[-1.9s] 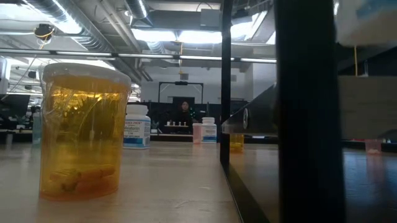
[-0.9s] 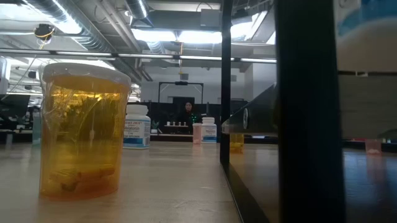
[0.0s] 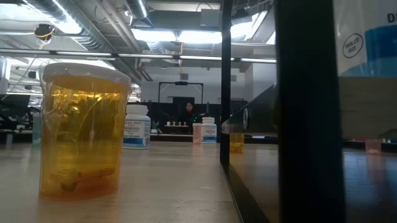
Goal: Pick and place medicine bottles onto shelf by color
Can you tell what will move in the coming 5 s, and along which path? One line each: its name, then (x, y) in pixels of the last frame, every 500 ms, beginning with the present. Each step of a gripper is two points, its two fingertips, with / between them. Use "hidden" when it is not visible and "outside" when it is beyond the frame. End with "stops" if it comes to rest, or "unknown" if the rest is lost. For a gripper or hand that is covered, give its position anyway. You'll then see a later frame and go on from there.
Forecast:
robot's left gripper: outside outside outside outside outside outside outside (134, 19)/outside (146, 40)/(152, 29) (150, 45)/(157, 33) (158, 38)/(165, 24)
robot's right gripper: outside outside outside outside outside outside outside/(251, 10) (252, 25)/(244, 37) (281, 45)/(272, 55) (327, 71)/(335, 74) (361, 102)/(371, 99)

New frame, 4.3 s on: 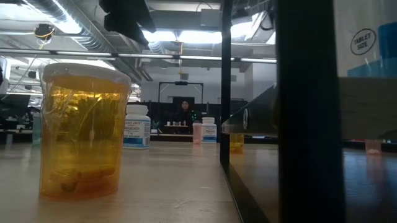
robot's left gripper: (148, 45)/(155, 33) (157, 39)/(163, 26) (158, 38)/(164, 24) (158, 38)/(164, 24) (158, 38)/(164, 24) (158, 38)/(164, 24) (158, 38)/(164, 24) (158, 38)/(164, 24) (158, 37)/(163, 23) (156, 30)/(158, 14) (154, 26)/(154, 8)
robot's right gripper: (308, 56)/(310, 63) (351, 93)/(361, 91) (370, 112)/(380, 109) (377, 123)/(386, 120) (372, 128)/(382, 125) (373, 132)/(382, 130) (375, 132)/(380, 130) (371, 131)/(375, 129) (327, 96)/(330, 98) (321, 40)/(321, 47) outside/(345, 1)

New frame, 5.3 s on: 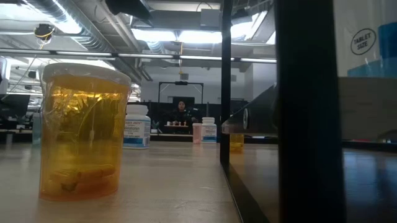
robot's left gripper: (149, 17)/outside outside outside outside outside outside outside outside stops

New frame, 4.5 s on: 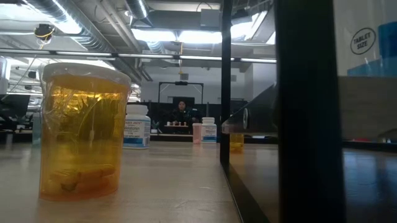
robot's left gripper: outside outside outside outside outside outside outside outside outside outside (145, 11)/outside
robot's right gripper: outside outside outside outside outside outside outside outside outside outside outside/(239, 9)

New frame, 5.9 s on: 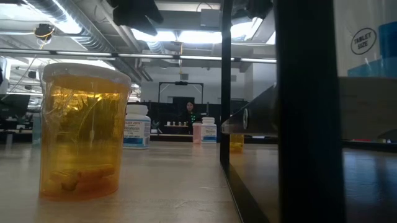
robot's right gripper: (259, 0)/(252, 14) (257, 34)/(250, 44) (253, 35)/(247, 45) (250, 33)/(245, 44) (246, 31)/(242, 43) (244, 38)/(239, 50) (244, 53)/(237, 66) (239, 94)/(230, 102) (236, 102)/(227, 110) (236, 110)/(226, 116) (233, 117)/(223, 122)

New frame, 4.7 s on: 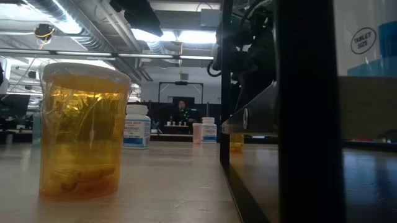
orange pill bottle: (234, 136) (234, 136) (233, 130) (236, 98) hidden hidden hidden hidden hidden hidden hidden
robot's left gripper: (162, 36)/(159, 27) (162, 36)/(159, 27) (162, 36)/(159, 27) (162, 36)/(159, 27) (162, 36)/(159, 27) (175, 19)/(173, 4) outside outside outside outside outside
robot's right gripper: (235, 114)/(225, 120) (231, 117)/(222, 121) (230, 116)/(224, 120) (231, 81)/(224, 89) (268, 28)/(262, 41) outside/(324, 10) outside outside outside outside outside

